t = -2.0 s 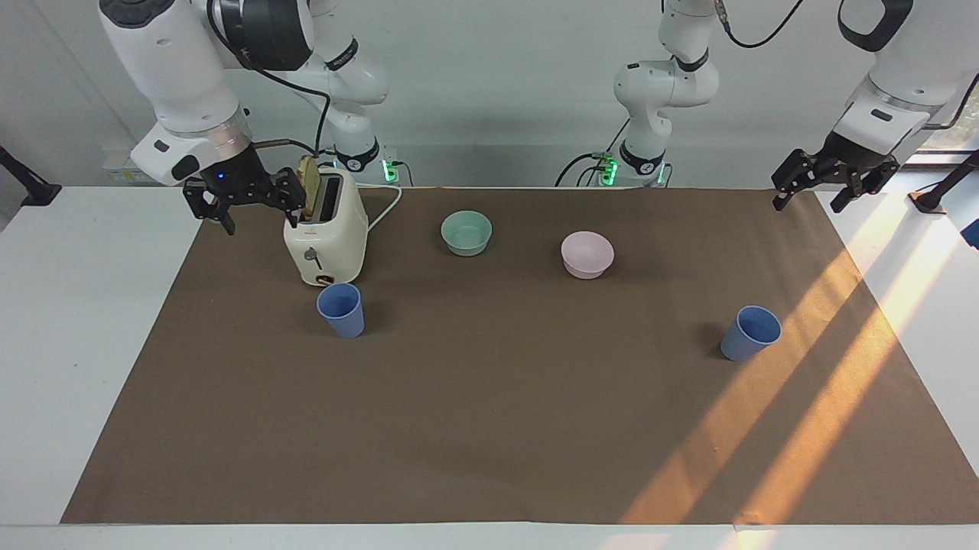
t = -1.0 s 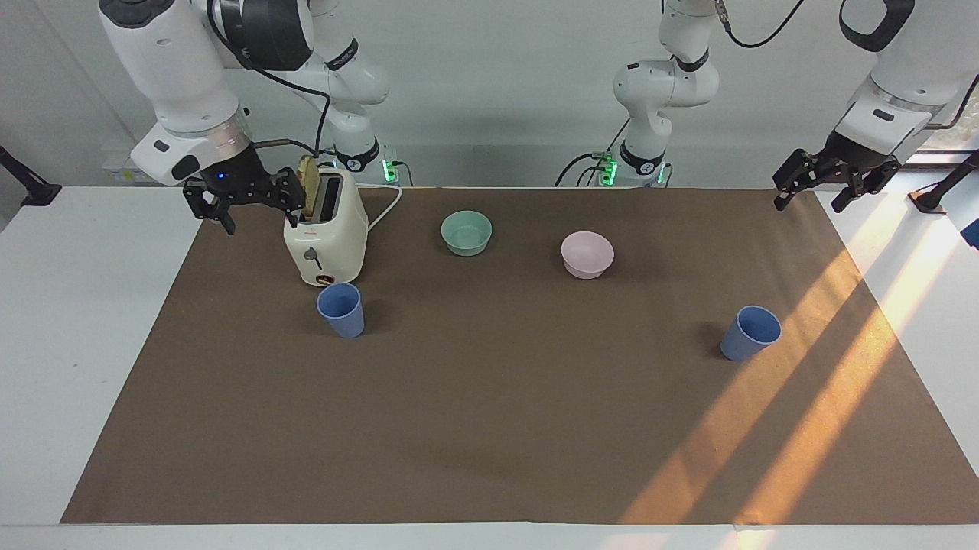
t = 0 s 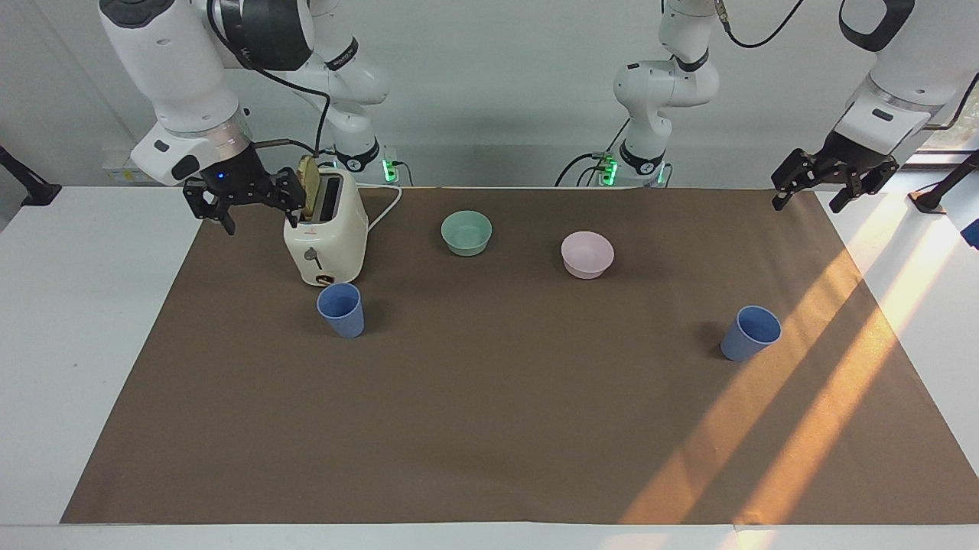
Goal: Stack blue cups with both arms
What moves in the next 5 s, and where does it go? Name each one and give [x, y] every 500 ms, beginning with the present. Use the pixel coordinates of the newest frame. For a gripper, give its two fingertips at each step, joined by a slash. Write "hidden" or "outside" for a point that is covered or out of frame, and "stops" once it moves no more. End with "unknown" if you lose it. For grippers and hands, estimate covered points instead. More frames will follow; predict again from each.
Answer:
blue plastic cup: [751, 333] [751, 333] [751, 333] [751, 333] [751, 333] [751, 333] [751, 333] [751, 333] [735, 322] [656, 310] [578, 301]
right gripper: [776, 209]/[834, 211] [776, 211]/[834, 214] [774, 212]/[832, 216] [775, 214]/[833, 217] [776, 237]/[834, 240] [775, 283]/[830, 286] [771, 310]/[825, 313] [762, 325]/[774, 328] [749, 319]/[756, 322] [671, 305]/[677, 308] [592, 295]/[598, 298]

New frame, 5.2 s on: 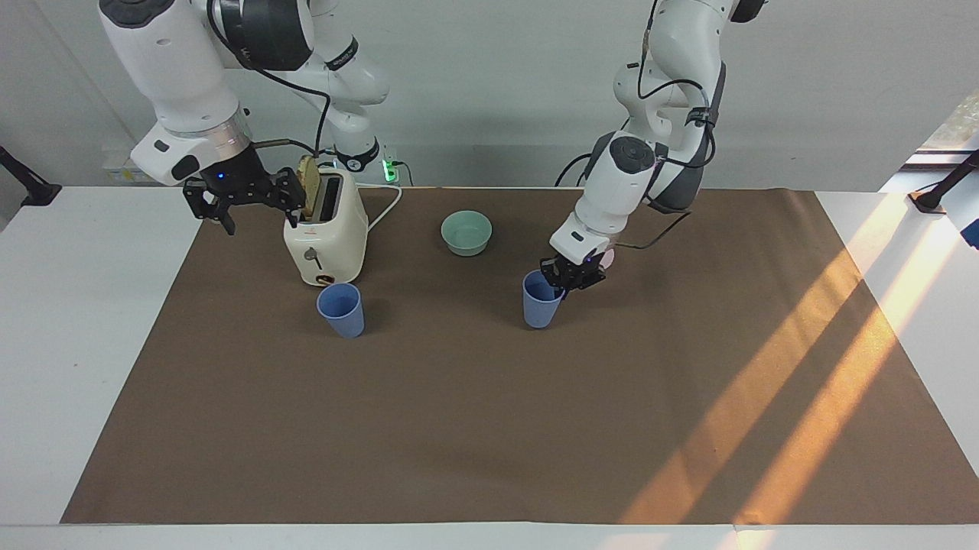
left gripper: [231, 234]/[294, 226] [231, 234]/[294, 226] [229, 234]/[292, 226] [226, 234]/[289, 227] [229, 244]/[290, 238] [242, 272]/[298, 266] [262, 291]/[316, 284] [285, 309]/[335, 301] [301, 309]/[339, 301] [319, 308]/[325, 305] [322, 298]/[328, 295]
right gripper: [557, 292]/[563, 295] [540, 293]/[576, 298] [632, 272]/[683, 275] [732, 239]/[787, 243] [762, 222]/[818, 225] stops

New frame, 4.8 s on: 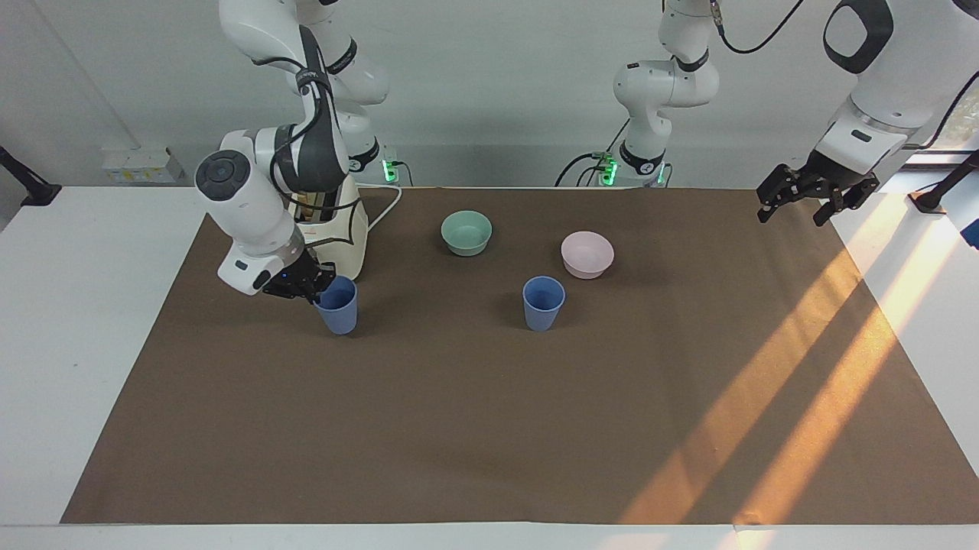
blue plastic cup: [337, 304] [355, 295] [394, 283] [514, 248] [540, 259] [545, 271] [545, 282] [543, 298] stops
left gripper: [314, 302]/[320, 299] [331, 293]/[337, 290] [369, 279]/[375, 276] [490, 239]/[496, 238] [517, 250]/[524, 249] [522, 263]/[529, 261] [521, 269]/[534, 267] [504, 272]/[538, 270] [475, 265]/[526, 265] [322, 223]/[385, 221] [244, 226]/[309, 220]

